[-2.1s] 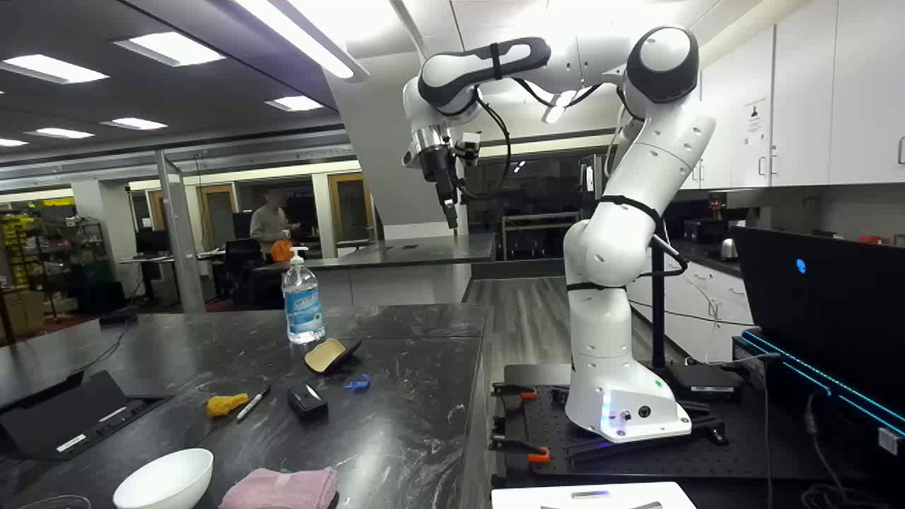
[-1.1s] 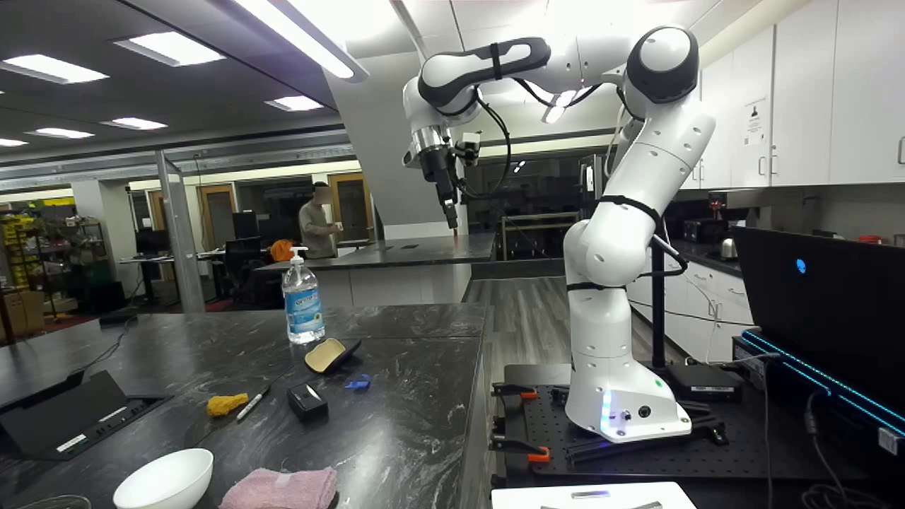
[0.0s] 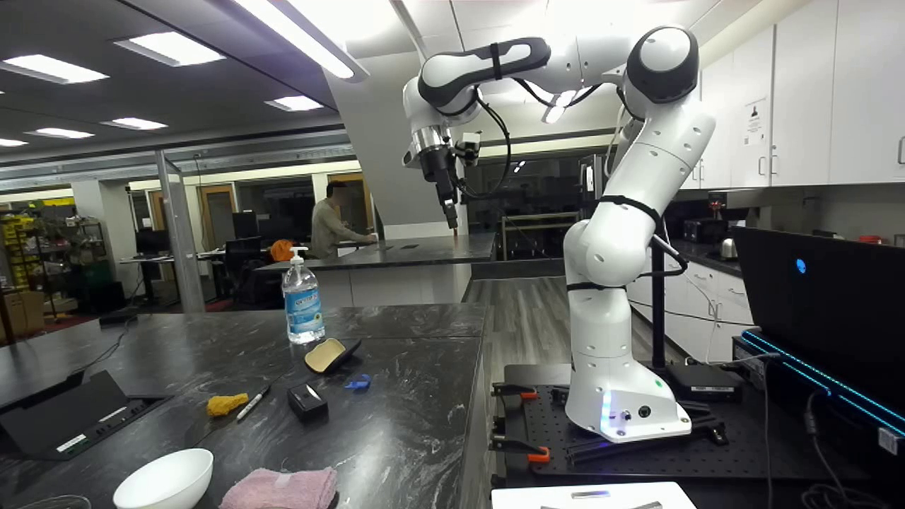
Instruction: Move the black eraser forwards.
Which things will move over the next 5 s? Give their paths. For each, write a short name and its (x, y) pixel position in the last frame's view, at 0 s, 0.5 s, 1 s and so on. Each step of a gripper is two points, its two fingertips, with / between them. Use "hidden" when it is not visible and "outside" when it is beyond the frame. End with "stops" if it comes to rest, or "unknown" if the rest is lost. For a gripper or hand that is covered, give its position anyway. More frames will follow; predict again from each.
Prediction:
gripper: (452, 228)/(451, 220) (437, 224)/(438, 218) (410, 225)/(411, 221) (380, 234)/(379, 232) (349, 258)/(346, 257) (319, 286)/(308, 289) (307, 308)/(281, 319) (310, 321)/(275, 336) (313, 328)/(272, 344) (306, 339)/(262, 352) (315, 347)/(273, 361)

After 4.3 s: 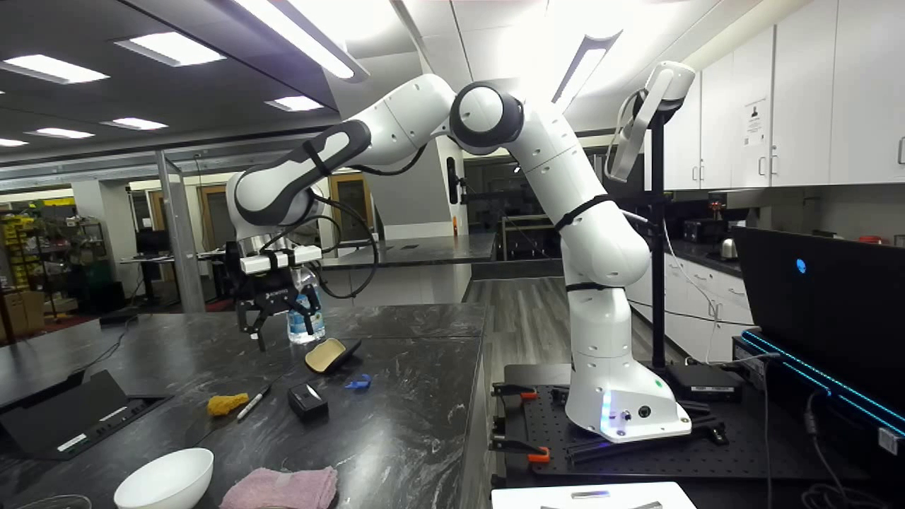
black eraser: (307, 402) (307, 402) (307, 402) (307, 402) (307, 402) (307, 402) (305, 400) (304, 396) (310, 398) (315, 399) (325, 394)
gripper: (309, 335)/(265, 349) (310, 345)/(268, 358) (323, 353)/(283, 368) (329, 362)/(290, 378) (322, 365)/(283, 380) (324, 377)/(284, 393) (321, 388)/(283, 405) (310, 398)/(287, 409) (306, 401)/(285, 413) (308, 402)/(294, 414) (321, 393)/(317, 404)

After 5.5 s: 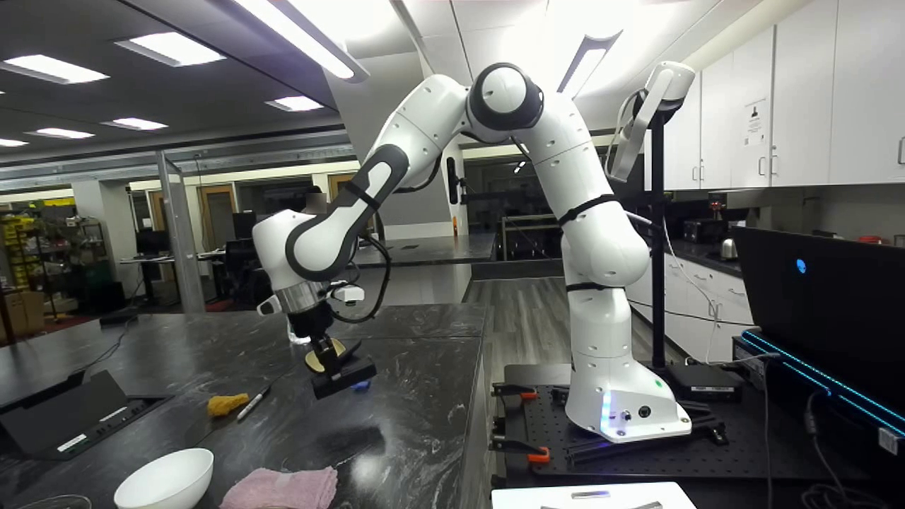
black eraser: (344, 376) (367, 367) (388, 366) (405, 375) (410, 387) (420, 400) (423, 413) (416, 419) (409, 424) stops
gripper: (334, 379)/(339, 387) (354, 370)/(368, 374) (374, 369)/(395, 369) (389, 382)/(413, 381) (394, 393)/(418, 395) (406, 404)/(429, 408) (407, 415)/(430, 422) (398, 423)/(415, 436) (396, 421)/(408, 437) (393, 422)/(402, 439) (390, 417)/(402, 440)

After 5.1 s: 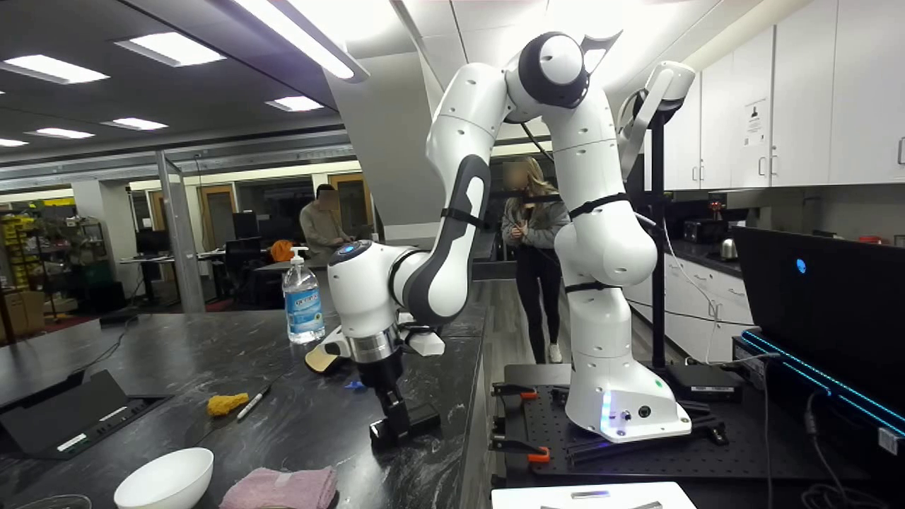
gripper: (388, 414)/(402, 441) (381, 409)/(395, 438) (363, 374)/(369, 400) (348, 304)/(344, 320) (342, 253)/(328, 261) (353, 244)/(334, 250) stops

